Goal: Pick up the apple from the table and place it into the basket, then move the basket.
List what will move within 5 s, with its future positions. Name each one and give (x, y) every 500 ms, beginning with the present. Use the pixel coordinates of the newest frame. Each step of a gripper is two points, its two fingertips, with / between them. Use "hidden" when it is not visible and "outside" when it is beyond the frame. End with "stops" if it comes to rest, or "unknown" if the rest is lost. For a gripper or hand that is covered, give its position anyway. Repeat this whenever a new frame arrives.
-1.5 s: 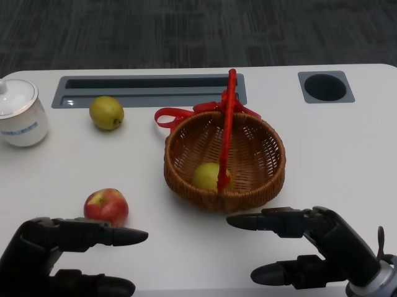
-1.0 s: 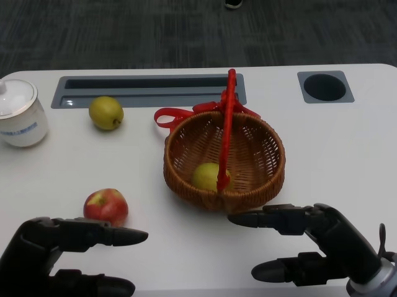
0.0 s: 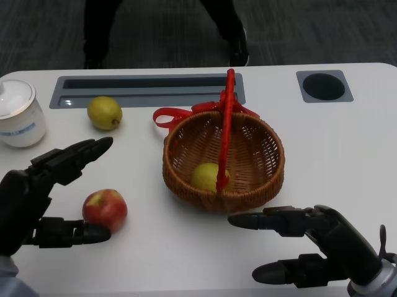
red apple: (106, 209) (110, 205) (114, 200) (117, 196) (125, 173) (133, 149) (151, 137) (176, 132) (196, 131) (204, 142) (203, 146)
left gripper: (112, 139)/(110, 234) (119, 146)/(119, 230) (126, 154)/(128, 227) (133, 161)/(137, 223) (138, 137)/(145, 201) (144, 113)/(153, 178) (162, 102)/(169, 166) (190, 98)/(192, 162) (212, 95)/(210, 159) (203, 82)/(208, 161) (183, 73)/(193, 162)
right gripper: (228, 219)/(252, 275) (228, 220)/(253, 277) (228, 222)/(253, 278) (229, 223)/(254, 279) (228, 223)/(253, 278) (227, 223)/(253, 277) (227, 225)/(252, 278) (227, 228)/(252, 281) (228, 230)/(252, 283) (230, 228)/(255, 280) (243, 215)/(268, 265)

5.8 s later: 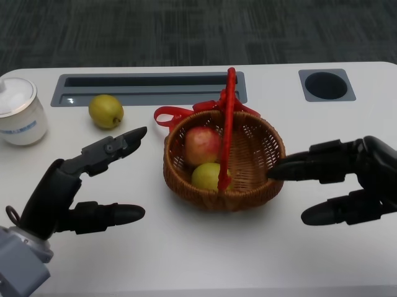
red apple: (203, 146) (203, 146) (203, 146) (239, 134) (268, 150) (239, 140) (216, 133) (221, 131) (244, 120) (267, 109) hidden
wicker basket with red handle: (225, 155) (225, 155) (225, 155) (252, 153) (249, 155) (228, 145) (213, 136) (218, 135) (241, 124) (289, 109) (352, 98)
yellow-green pear: (212, 179) (212, 179) (212, 179) (241, 174) (245, 183) (217, 167) (195, 155) (200, 152) (219, 138) (265, 116) (325, 98)
left gripper: (146, 129)/(145, 212) (146, 143)/(143, 222) (149, 144)/(146, 221) (140, 155)/(141, 233) (135, 159)/(140, 238) (132, 161)/(139, 237) (129, 163)/(139, 237) (127, 164)/(137, 237) (125, 166)/(136, 240) (119, 174)/(130, 250) (111, 184)/(123, 260)
right gripper: (267, 174)/(301, 218) (251, 155)/(290, 192) (231, 171)/(271, 196) (277, 192)/(316, 223) (265, 199)/(301, 228) (239, 179)/(273, 201) (219, 165)/(249, 180) (225, 167)/(252, 180) (244, 158)/(267, 172) (283, 138)/(300, 156) (331, 118)/(339, 139)

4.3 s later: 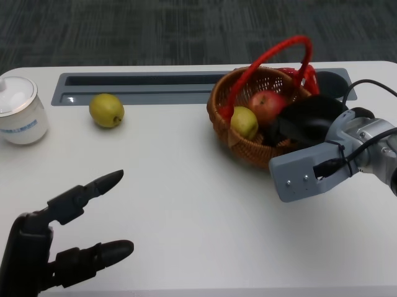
red apple: (267, 109) hidden hidden (373, 107) stops
wicker basket with red handle: (264, 113) (327, 102) (364, 97) (362, 100) stops
yellow-green pear: (241, 123) (301, 105) (337, 97) (337, 102) stops
left gripper: (123, 171)/(133, 246) (114, 180)/(126, 256) (110, 187)/(121, 264) (113, 189)/(122, 265) (120, 182)/(128, 256) (127, 178)/(134, 252) (132, 174)/(138, 248) (130, 166)/(135, 240) (133, 157)/(136, 230) (133, 150)/(136, 223) (138, 150)/(138, 225)
right gripper: (264, 146)/(284, 163) (312, 126)/(324, 146) (339, 115)/(346, 140) (334, 118)/(343, 153) (329, 110)/(338, 166) (327, 85)/(336, 150) (331, 57)/(342, 128) (290, 74)/(318, 152) (249, 110)/(277, 183) (221, 137)/(245, 205) (213, 153)/(231, 212)

